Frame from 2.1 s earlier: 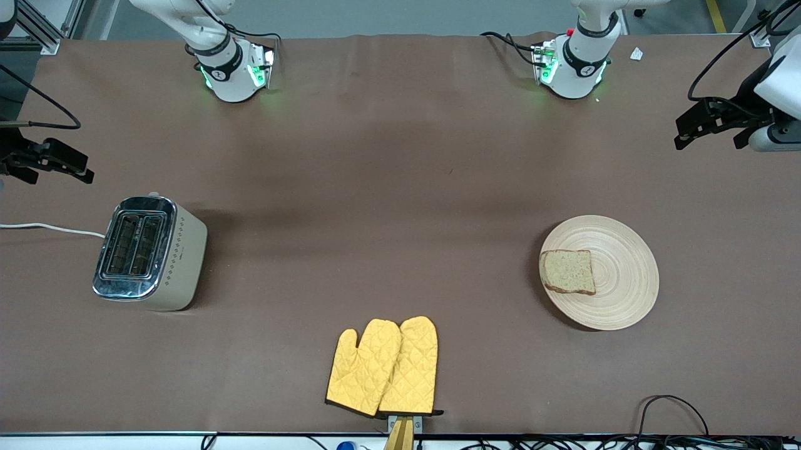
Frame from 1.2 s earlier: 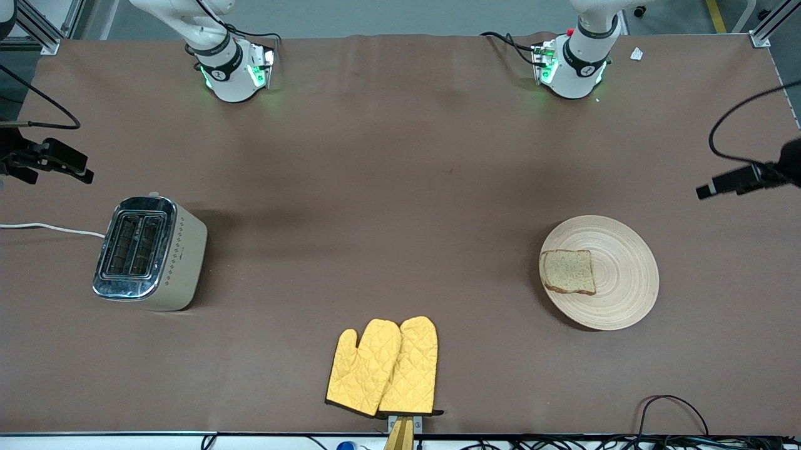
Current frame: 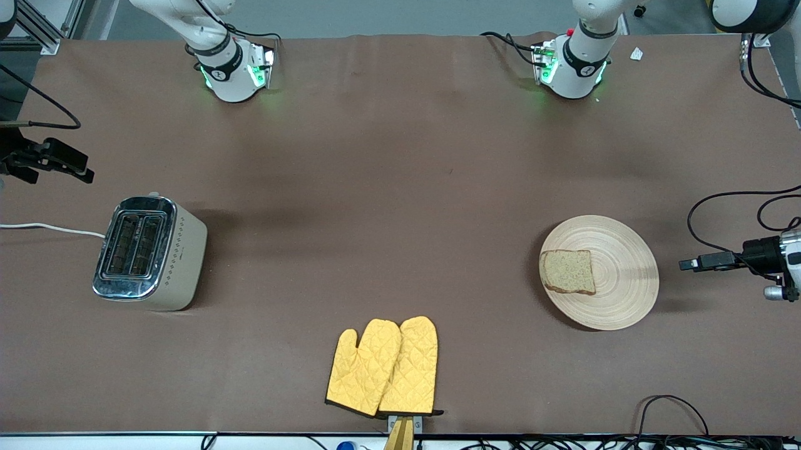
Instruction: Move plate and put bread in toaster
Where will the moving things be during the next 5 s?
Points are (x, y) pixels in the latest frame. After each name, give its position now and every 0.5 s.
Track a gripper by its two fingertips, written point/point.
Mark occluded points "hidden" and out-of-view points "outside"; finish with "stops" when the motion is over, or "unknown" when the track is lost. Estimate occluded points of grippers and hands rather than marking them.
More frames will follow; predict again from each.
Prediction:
round wooden plate: (599, 273) (599, 273) (599, 273) (599, 273) (595, 272) (583, 271) (542, 268) (470, 255) (403, 235) (369, 242) (360, 245)
slice of bread: (568, 271) (568, 271) (568, 271) (568, 271) (562, 270) (548, 268) (506, 263) (436, 248) (373, 228) (339, 236) (333, 241)
robot's left gripper: (682, 267)/(694, 268) (665, 275)/(673, 276) (655, 275)/(662, 277) (651, 276)/(656, 278) (650, 276)/(651, 277) (644, 278)/(646, 279) (607, 279)/(608, 281) (519, 268)/(521, 270) (451, 253)/(453, 254) (418, 257)/(420, 258) (407, 255)/(409, 256)
robot's right gripper: (38, 179)/(90, 178) (39, 179)/(91, 178) (39, 179)/(91, 178) (39, 179)/(91, 178) (39, 179)/(91, 178) (40, 179)/(92, 178) (40, 179)/(92, 178) (48, 184)/(98, 183) (109, 220)/(153, 220) (168, 247)/(208, 251) (222, 255)/(257, 264)

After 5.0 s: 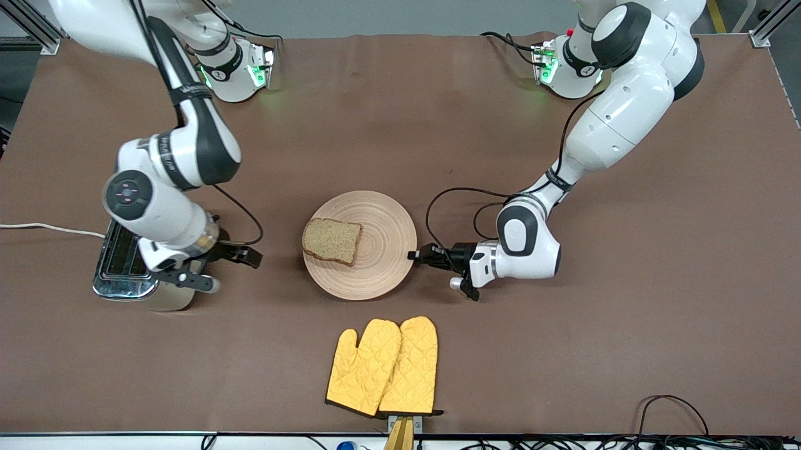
slice of bread: (333, 241) (333, 241) (333, 241) (333, 241) (333, 241) (333, 241) (333, 241) (333, 242) (334, 242) (325, 244) (288, 239)
robot's left gripper: (407, 255)/(409, 256) (424, 277)/(435, 281) (480, 307)/(503, 309) (536, 297)/(570, 304) (610, 260)/(657, 269) (667, 217)/(721, 221) (697, 143)/(755, 144) (692, 122)/(749, 121) (686, 125)/(743, 125) stops
robot's right gripper: (217, 256)/(253, 264) (269, 245)/(300, 257) (292, 229)/(322, 240) (288, 230)/(316, 239) (291, 232)/(312, 239) (294, 234)/(313, 240) (294, 233)/(314, 238) (297, 232)/(313, 237) (301, 234)/(312, 237) (305, 236)/(306, 236) (262, 227)/(264, 228)

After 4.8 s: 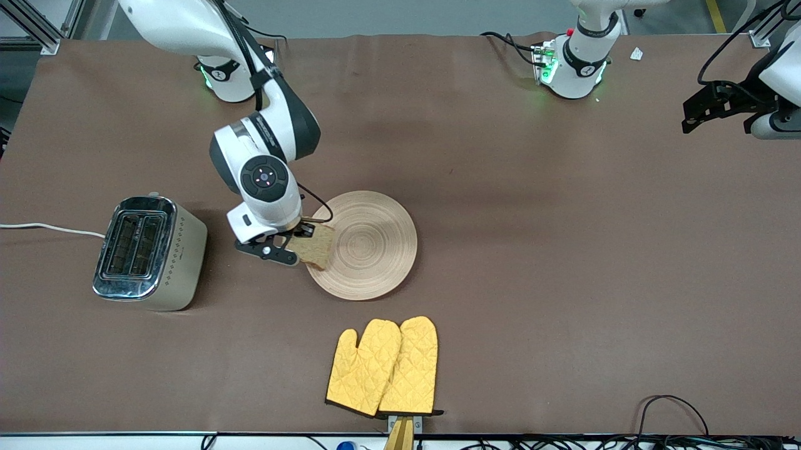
slice of bread: (310, 245) (247, 229) hidden (126, 225) (109, 231) (108, 231) (113, 232) (121, 235) hidden (145, 249) (145, 249)
robot's right gripper: (286, 232)/(287, 232) (211, 219)/(212, 219) (133, 225)/(134, 225) (109, 234)/(110, 234) (95, 233)/(96, 234) (94, 229)/(95, 229) (98, 229)/(99, 229) (105, 238)/(106, 238) (102, 241)/(135, 247) (82, 239)/(127, 256) (26, 212)/(69, 227)

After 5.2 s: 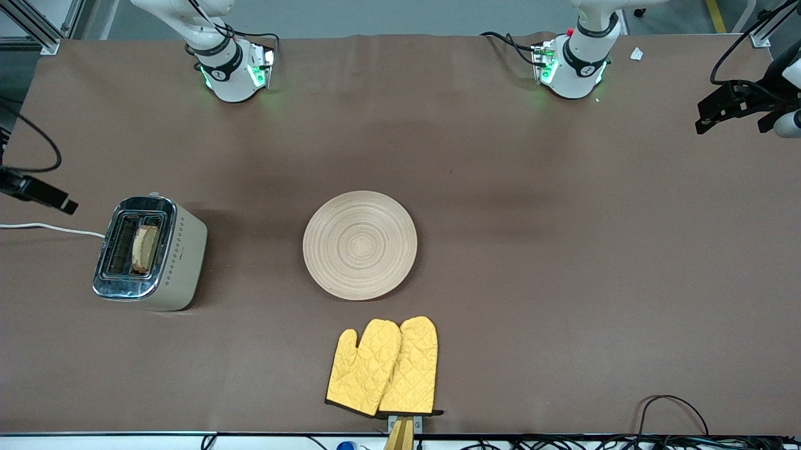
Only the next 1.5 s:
robot's right gripper: (29, 196)/(73, 209) (37, 181)/(83, 189) (28, 185)/(79, 188) (24, 186)/(78, 187)

